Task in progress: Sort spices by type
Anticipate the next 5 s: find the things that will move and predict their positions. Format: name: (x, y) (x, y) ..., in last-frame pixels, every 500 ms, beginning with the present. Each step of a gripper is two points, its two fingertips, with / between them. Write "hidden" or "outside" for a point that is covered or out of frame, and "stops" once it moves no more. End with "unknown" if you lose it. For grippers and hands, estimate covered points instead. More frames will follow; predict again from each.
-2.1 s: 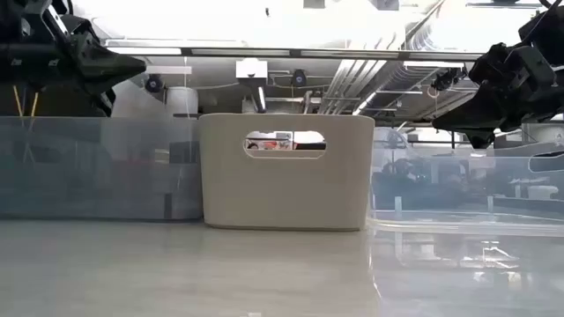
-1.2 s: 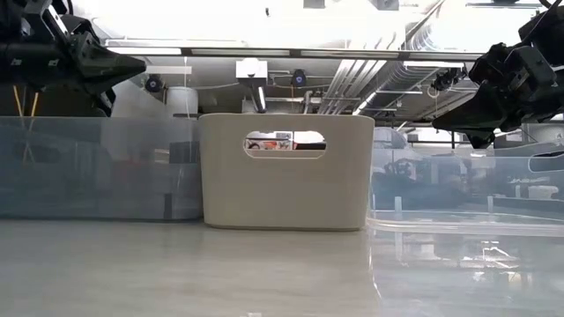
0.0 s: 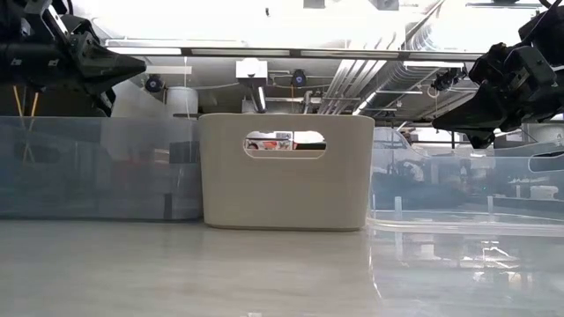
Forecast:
robot's left gripper: (144, 68)/(144, 68) (144, 68)/(144, 68) (144, 52)/(144, 52) (149, 7)/(147, 1) (184, 40)/(197, 31) (155, 119)/(171, 119) (156, 134)/(170, 135) (156, 134)/(169, 135) (152, 134)/(170, 136) (141, 149)/(160, 153) (146, 152)/(165, 155)

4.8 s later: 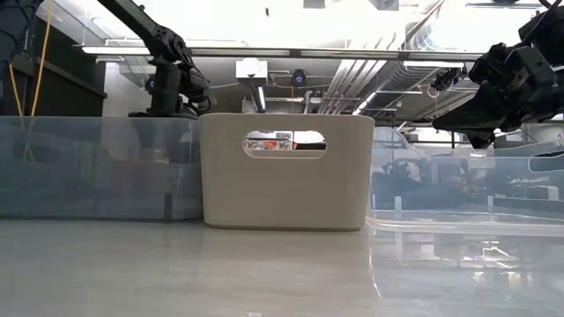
spice jar with gold lid: (161, 174) (161, 174) (170, 153) (129, 81) (86, 44) (64, 153) (86, 153) stops
robot's left gripper: (148, 152)/(167, 155) (148, 152)/(163, 155) (166, 135)/(179, 135) (174, 45)/(177, 29) (106, 26)/outside (85, 120)/(56, 116) (109, 110)/(69, 101) (54, 27)/outside outside outside outside

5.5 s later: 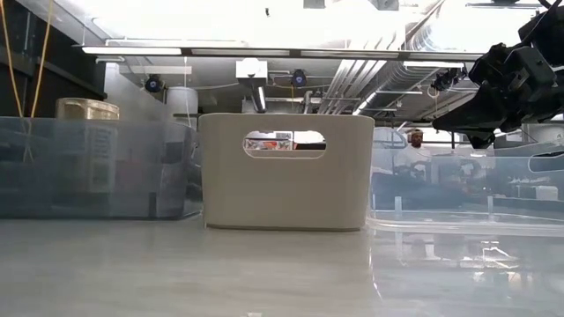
spice jar with gold lid: (86, 153) (86, 153) (86, 153) (85, 153) (62, 154) (54, 154) stops
spice jar with gold lid: hidden hidden (192, 57) (159, 93) (118, 120) (114, 145) (114, 156) stops
robot's left gripper: outside outside (211, 54)/(207, 39) (171, 93)/(164, 83) (141, 111)/(129, 109) (136, 131)/(124, 133) (136, 133)/(122, 137) (210, 83)/(212, 70) outside (299, 42)/(310, 12) (276, 44)/(282, 18)
robot's right gripper: (432, 127)/(432, 127) (432, 127)/(432, 127) (432, 127)/(432, 127) (432, 127)/(432, 127) (432, 127)/(432, 127) (432, 128)/(432, 128) (432, 128)/(432, 128) (432, 127)/(432, 127) (432, 127)/(432, 127) (426, 118)/(426, 118) (403, 47)/(404, 47)

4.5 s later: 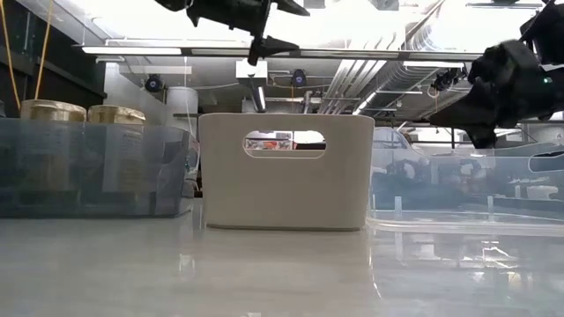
spice jar with gold lid: (450, 177) (450, 177) (450, 177) (450, 177) (450, 177) (450, 177) (454, 177) (464, 178) (436, 174) (363, 171) (290, 170)
robot's left gripper: (300, 44)/(311, 14) (277, 44)/(283, 18) (259, 19)/outside (251, 22)/(251, 21) (265, 28)/(265, 27) (269, 36)/(269, 36) (268, 38)/(268, 38) (266, 40)/(266, 40) (266, 41)/(266, 41) (267, 35)/(267, 35) outside
robot's right gripper: (428, 122)/(428, 122) (405, 45)/(405, 45) (385, 86)/(385, 86) (373, 80)/(374, 80) (435, 142)/(435, 142) (444, 145)/(444, 145) (450, 153)/(450, 153) (461, 150)/(461, 150) (439, 151)/(439, 151) (359, 141)/(359, 141) (289, 139)/(289, 139)

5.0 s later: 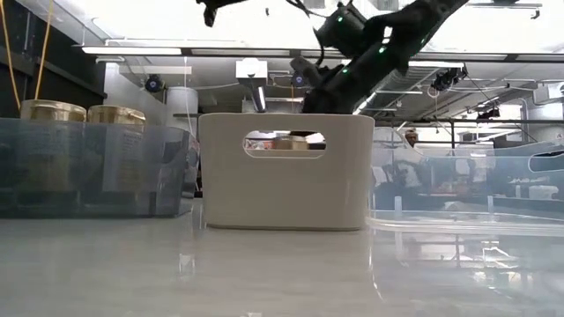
spice jar with gold lid: (290, 170) (248, 168) (248, 168) (248, 168) (248, 168) (248, 162) (250, 147) (241, 101) (216, 59) (190, 87) (164, 115)
robot's left gripper: outside outside outside (263, 76)/(263, 59) (255, 134)/(249, 124) (247, 155)/(237, 152) (254, 158)/(248, 159) (262, 68)/(267, 62) (208, 62)/(206, 51) (179, 76)/(173, 68) (157, 106)/(151, 100)
robot's right gripper: (289, 139)/(289, 139) (231, 116)/(231, 116) (301, 100)/(301, 100) (358, 68)/(366, 73) (364, 79)/(375, 85) (365, 80)/(375, 86) (366, 80)/(375, 86) (366, 82)/(376, 84) (356, 69)/(369, 81) (349, 51)/(365, 67) (353, 52)/(368, 67)

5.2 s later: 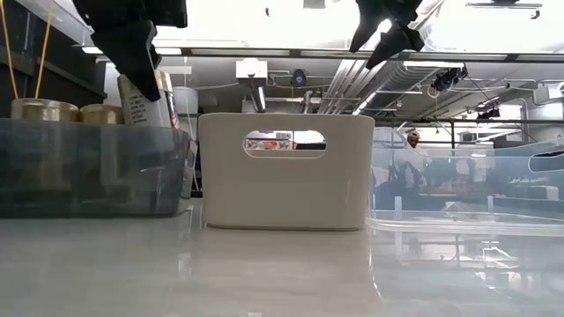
spice jar with gold lid: (153, 127) (164, 155) (164, 161) stops
robot's left gripper: (161, 109)/(157, 102) (169, 127)/(164, 124) (197, 72)/(195, 57) outside outside outside outside outside outside outside outside

